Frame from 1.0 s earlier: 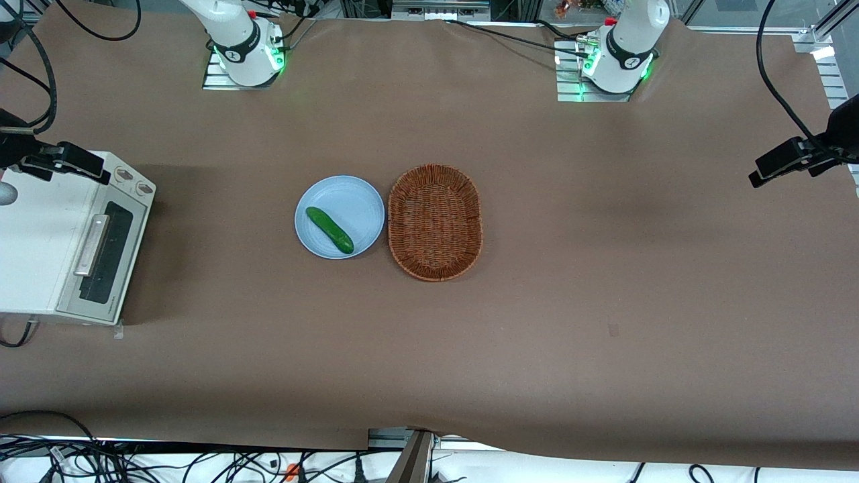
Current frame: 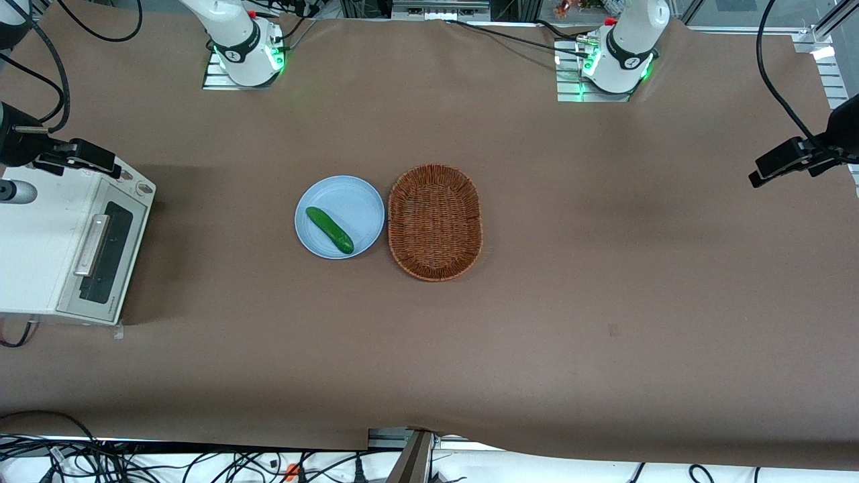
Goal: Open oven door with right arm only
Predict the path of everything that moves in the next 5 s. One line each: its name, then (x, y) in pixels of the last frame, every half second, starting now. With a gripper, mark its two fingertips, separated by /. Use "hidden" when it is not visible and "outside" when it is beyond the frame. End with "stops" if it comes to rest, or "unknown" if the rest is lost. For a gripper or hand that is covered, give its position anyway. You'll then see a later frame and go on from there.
gripper: (65, 171)/(116, 173) (75, 168)/(126, 169) (97, 171)/(145, 172) (137, 187)/(167, 188) (160, 207)/(164, 207) (156, 215)/(156, 215) (125, 213)/(126, 213) (94, 218)/(95, 218) (88, 226)/(88, 226) (90, 229)/(90, 229) (104, 231)/(105, 231)

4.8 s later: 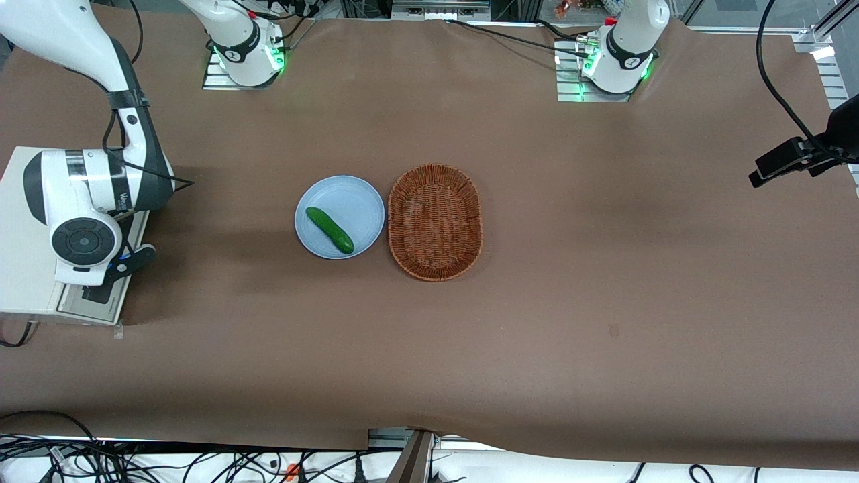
oven door with glass window: (106, 255) (118, 255) (130, 256) (143, 259) (156, 262) (160, 264) stops
gripper: (95, 230)/(96, 230) (119, 233)/(119, 233) (142, 238)/(143, 238) (168, 245)/(169, 244) (191, 253)/(192, 252) (202, 257)/(202, 257) (204, 253)/(205, 253) (210, 248)/(211, 248) (177, 255)/(204, 250) (129, 248)/(173, 241) (71, 225)/(121, 221)

